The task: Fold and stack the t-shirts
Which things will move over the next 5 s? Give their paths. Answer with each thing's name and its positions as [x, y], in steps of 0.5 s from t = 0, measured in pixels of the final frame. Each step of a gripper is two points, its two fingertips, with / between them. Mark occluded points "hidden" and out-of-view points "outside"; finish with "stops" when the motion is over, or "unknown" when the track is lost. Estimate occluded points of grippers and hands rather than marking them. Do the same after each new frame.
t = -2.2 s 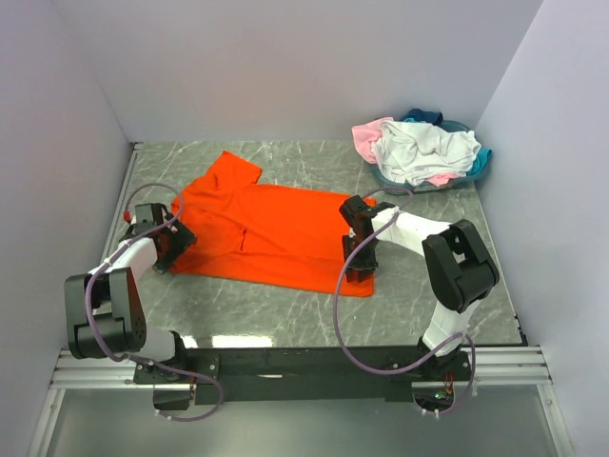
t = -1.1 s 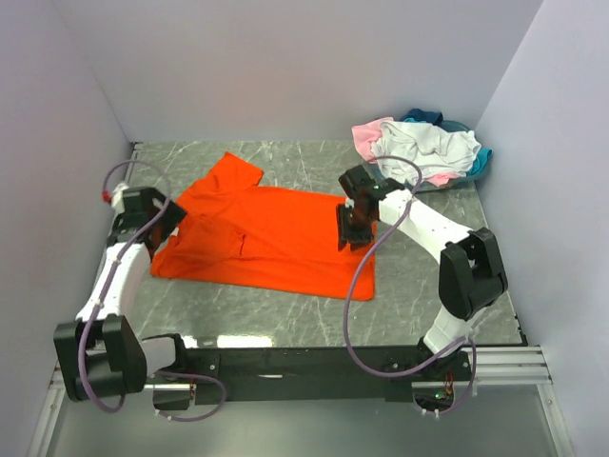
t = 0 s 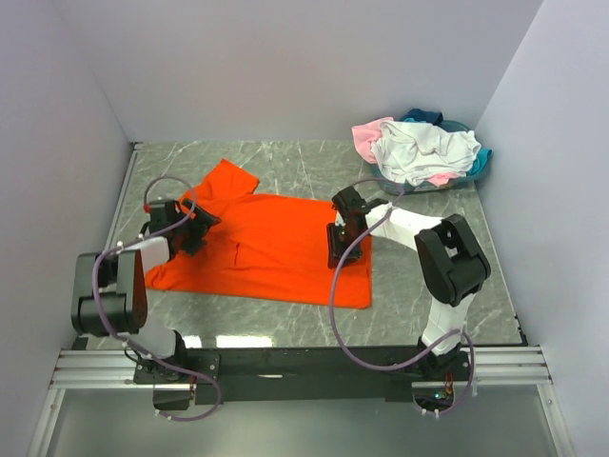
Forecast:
orange t-shirt: [259, 244] [259, 264] [258, 271] [258, 273] [258, 273] [259, 272] [259, 272] [259, 272] [259, 272] [260, 268] [261, 244]
robot's left gripper: [205, 242]/[219, 221] [202, 274]/[213, 248] [189, 274]/[202, 247] [182, 233]/[200, 210] [185, 215]/[205, 196] [189, 201]/[208, 188] [198, 190]/[211, 184] [203, 191]/[211, 188] [212, 190]/[212, 190] [212, 181]/[212, 181] [214, 150]/[214, 150]
robot's right gripper: [330, 267]/[338, 267] [327, 285]/[335, 285] [337, 283]/[347, 283] [366, 247]/[375, 248] [365, 229]/[373, 231] [368, 228]/[368, 228] [369, 230]/[369, 230] [370, 234]/[370, 234] [371, 236]/[371, 236] [372, 234]/[372, 234] [371, 209]/[371, 209]

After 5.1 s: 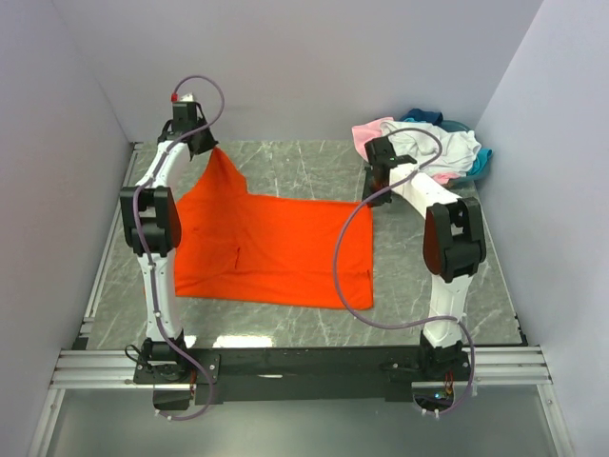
orange t-shirt: [261, 241] [262, 237] [262, 246] [262, 252] stops
robot's left gripper: [214, 145]/[214, 145] [210, 151]/[210, 151] [197, 191]/[197, 191] [175, 204]/[175, 204] [168, 218]/[168, 218] [164, 231]/[164, 231] [171, 240]/[171, 240] [172, 239]/[172, 239] [179, 239]/[179, 239] [187, 256]/[187, 256] [189, 266]/[189, 266]
robot's right gripper: [371, 205]/[371, 205] [375, 207]/[375, 207] [375, 219]/[375, 219] [369, 231]/[369, 231] [370, 240]/[370, 240] [371, 247]/[371, 247] [371, 246]/[378, 247] [353, 234]/[359, 235] [303, 232]/[309, 231] [244, 235]/[249, 234] [216, 244]/[223, 242]

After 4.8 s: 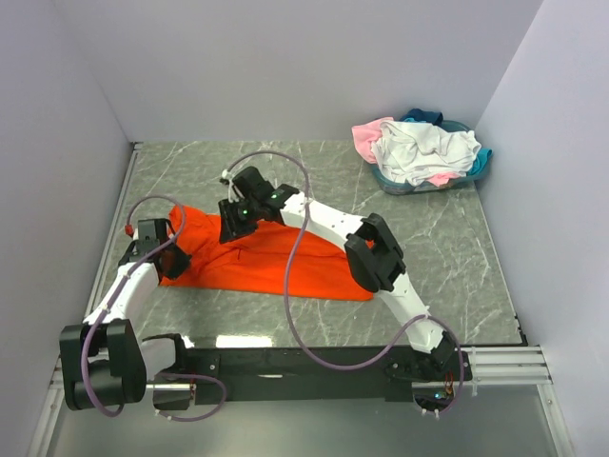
robot's left gripper: [189, 265]/[189, 265] [189, 267]/[189, 267] [188, 265]/[188, 265] [187, 265]/[187, 265] [186, 265]/[186, 265] [186, 265]/[186, 265] [181, 271]/[181, 271] [181, 274]/[181, 274] [179, 276]/[184, 268] [178, 265]/[187, 249] [181, 248]/[191, 230]
robot's right gripper: [221, 242]/[227, 240] [211, 239]/[222, 236] [204, 246]/[216, 241] [206, 243]/[214, 239] [208, 242]/[214, 239] [211, 242]/[211, 242] [216, 248]/[216, 248] [219, 247]/[219, 247] [231, 259]/[231, 259] [236, 265]/[237, 264] [228, 254]/[233, 250]

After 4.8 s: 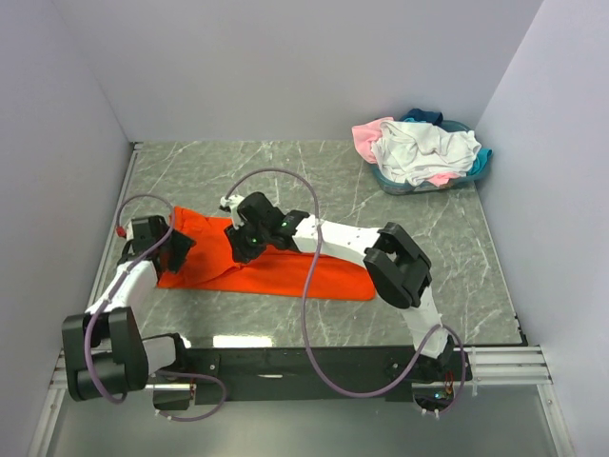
robot's left gripper: [185, 258]/[194, 242] [158, 215]/[167, 198] [164, 214]/[172, 201] [166, 210]/[173, 197] [170, 210]/[176, 199] [176, 207]/[181, 200] [178, 206]/[181, 200] [181, 204]/[182, 202] [177, 204]/[177, 204] [174, 204]/[174, 204] [178, 211]/[181, 205]
robot's right gripper: [234, 260]/[239, 255] [218, 254]/[222, 250] [225, 266]/[230, 263] [231, 273]/[236, 270] [268, 230]/[276, 227] [351, 235]/[359, 235] [372, 238]/[382, 239] [370, 238]/[376, 239] [372, 239]/[372, 239] [376, 241]/[376, 241] [376, 241]/[376, 241]

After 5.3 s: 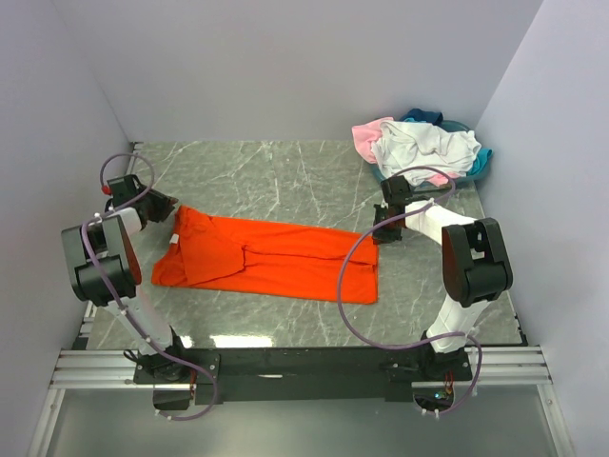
orange t-shirt: [265, 257] [265, 257] [265, 257] [265, 255] [265, 254] [265, 253] [266, 248] stops
robot's left gripper: [174, 207]/[176, 200] [178, 210]/[181, 202] [184, 208]/[185, 205] [185, 203]/[185, 203] [181, 200]/[181, 200] [178, 202]/[178, 202] [185, 188]/[185, 188] [196, 181]/[202, 176] [174, 172]/[189, 159] [207, 204]/[221, 191] [228, 204]/[241, 192]
robot's right gripper: [376, 242]/[376, 242] [375, 242]/[375, 242] [375, 242]/[375, 242] [376, 242]/[376, 242] [379, 245]/[379, 245] [381, 247]/[381, 247] [380, 252]/[380, 252] [381, 270]/[381, 271] [382, 237]/[390, 239] [349, 250]/[356, 250] [348, 275]/[355, 275]

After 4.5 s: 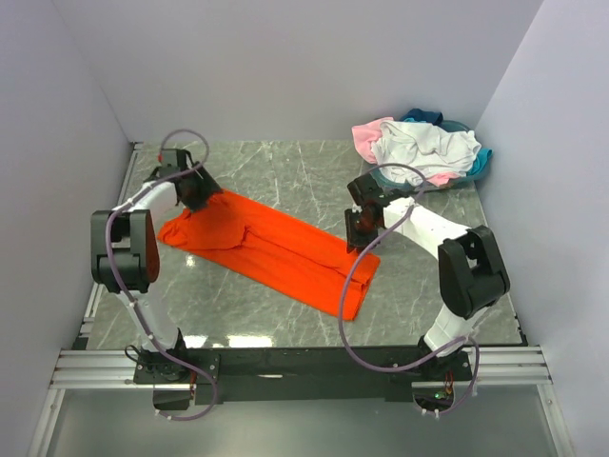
orange t-shirt: [265, 248] [270, 246] [275, 244] [279, 242] stops
robot's left gripper: [207, 204]/[221, 191] [228, 204]/[241, 192] [245, 190]/[259, 181] [265, 187]/[280, 182] [278, 181]/[292, 177] [287, 180]/[302, 176] [265, 133]/[282, 128] [223, 253]/[240, 246] [219, 270]/[235, 262] [243, 302]/[256, 297] [248, 309]/[255, 306]
robot's right gripper: [349, 251]/[356, 251] [348, 275]/[355, 275] [334, 287]/[341, 287] [314, 302]/[320, 301] [300, 315]/[307, 312] [294, 310]/[304, 306] [314, 310]/[326, 308] [321, 309]/[332, 308] stops

